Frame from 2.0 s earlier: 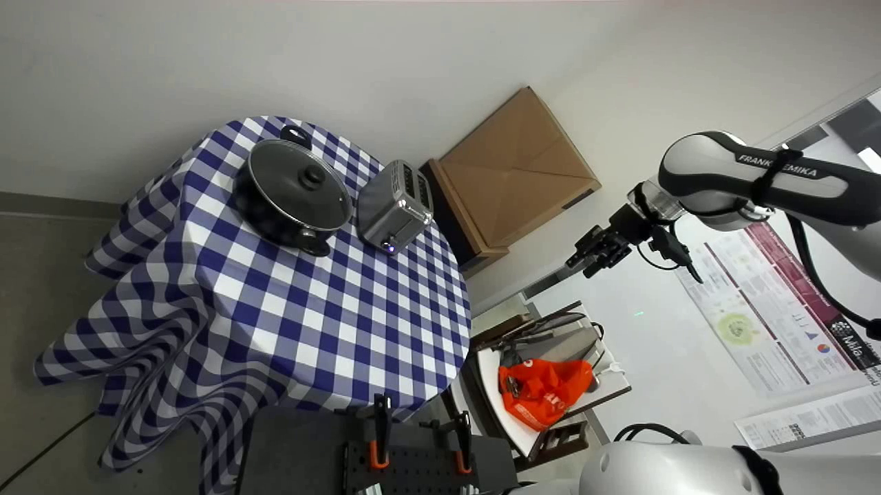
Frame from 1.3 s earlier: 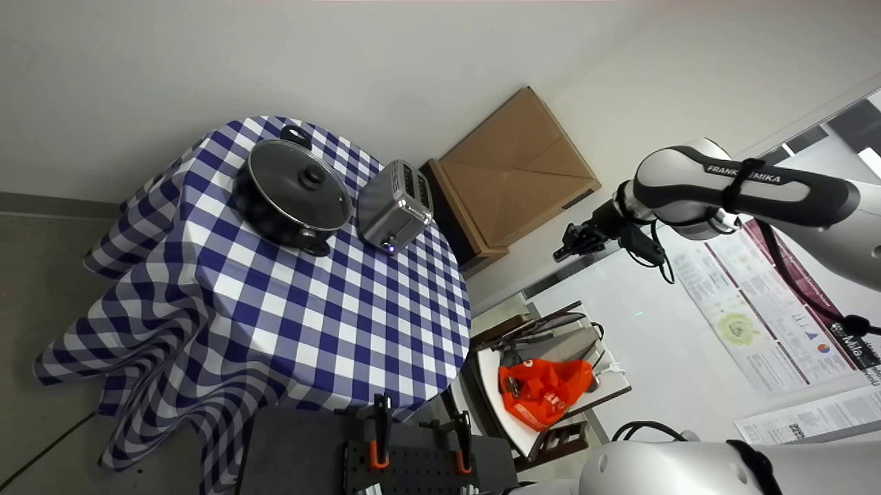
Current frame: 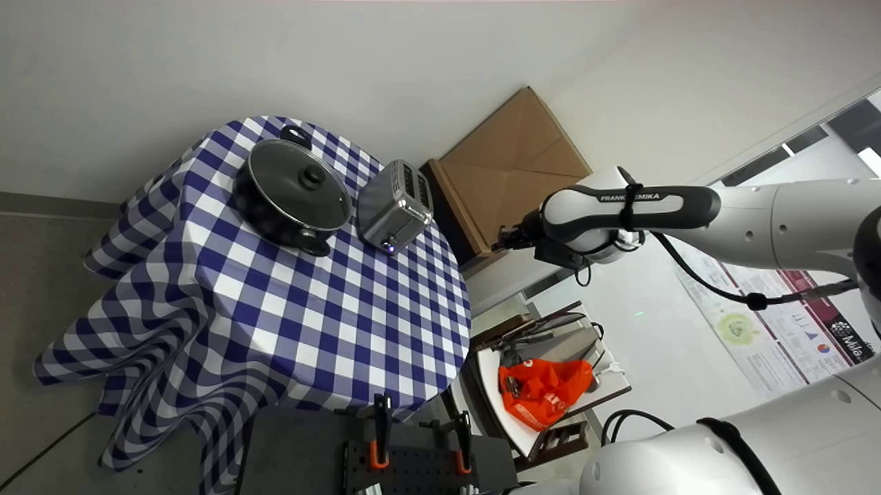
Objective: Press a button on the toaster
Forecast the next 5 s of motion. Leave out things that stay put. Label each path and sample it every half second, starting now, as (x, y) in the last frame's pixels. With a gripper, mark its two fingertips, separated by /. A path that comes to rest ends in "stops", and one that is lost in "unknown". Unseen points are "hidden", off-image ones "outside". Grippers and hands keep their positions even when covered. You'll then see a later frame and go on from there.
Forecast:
gripper: (493, 250)/(493, 250) (468, 244)/(468, 244) (447, 246)/(446, 246) (427, 254)/(427, 254) (412, 254)/(412, 254) (400, 251)/(400, 251) (396, 254)/(396, 254) (393, 254)/(393, 254) (392, 252)/(392, 252) (392, 254)/(391, 254) (386, 260)/(386, 260)

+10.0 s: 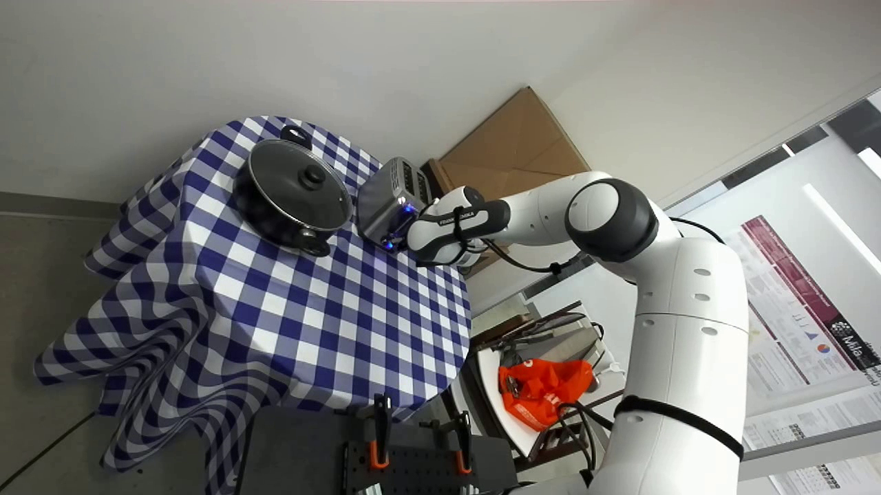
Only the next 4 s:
gripper: (393, 252)/(392, 252) (391, 250)/(391, 250) (391, 250)/(391, 250) (391, 246)/(391, 246) (385, 252)/(385, 252) (392, 254)/(391, 254) (419, 251)/(418, 251) (457, 242)/(457, 242) (485, 250)/(485, 250)

